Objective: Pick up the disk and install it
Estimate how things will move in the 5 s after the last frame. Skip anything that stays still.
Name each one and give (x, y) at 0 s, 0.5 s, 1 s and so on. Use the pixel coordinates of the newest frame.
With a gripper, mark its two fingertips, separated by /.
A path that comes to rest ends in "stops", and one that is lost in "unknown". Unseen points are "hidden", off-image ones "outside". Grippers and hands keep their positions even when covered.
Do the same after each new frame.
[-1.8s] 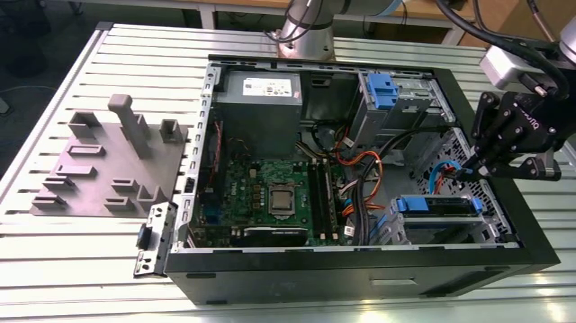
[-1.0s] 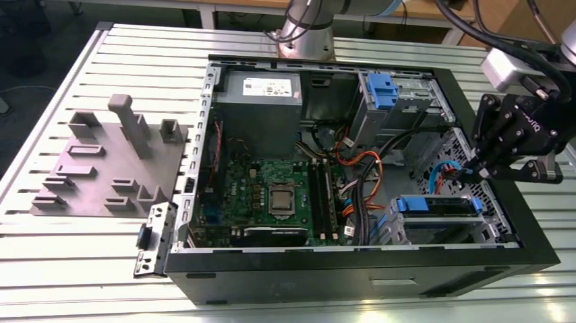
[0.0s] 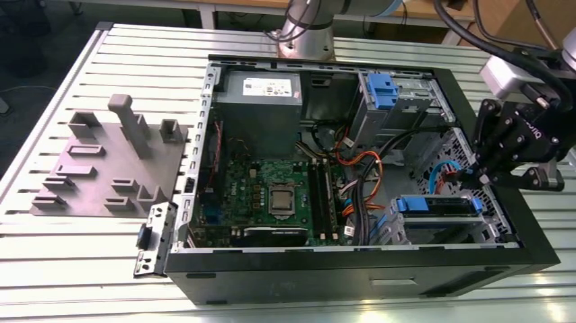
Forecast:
gripper: (470, 181)/(472, 185) (469, 186)/(471, 190) (467, 187)/(469, 192) (465, 189)/(467, 193) (464, 192)/(466, 196) (460, 192)/(462, 196) (459, 192)/(461, 197) (458, 193)/(460, 198) stops

